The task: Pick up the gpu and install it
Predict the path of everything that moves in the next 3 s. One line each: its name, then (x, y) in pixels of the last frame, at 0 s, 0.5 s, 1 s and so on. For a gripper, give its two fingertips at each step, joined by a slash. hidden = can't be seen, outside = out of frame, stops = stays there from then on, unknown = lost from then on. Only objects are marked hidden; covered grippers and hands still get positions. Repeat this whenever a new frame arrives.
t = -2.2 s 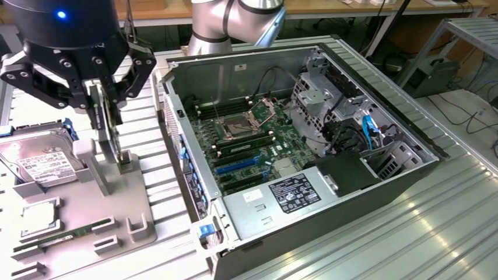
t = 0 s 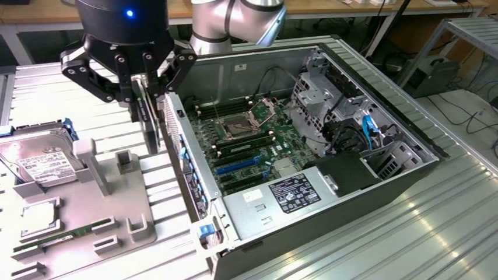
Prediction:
graphics card: (146, 116) (157, 114) (163, 113) (169, 111) (175, 110) (185, 108) (191, 107)
gripper: (153, 114)/(138, 117) (161, 112)/(147, 115) (167, 111)/(153, 114) (172, 110)/(158, 113) (178, 109)/(164, 112) (184, 108)/(170, 111) (195, 106)/(182, 109)

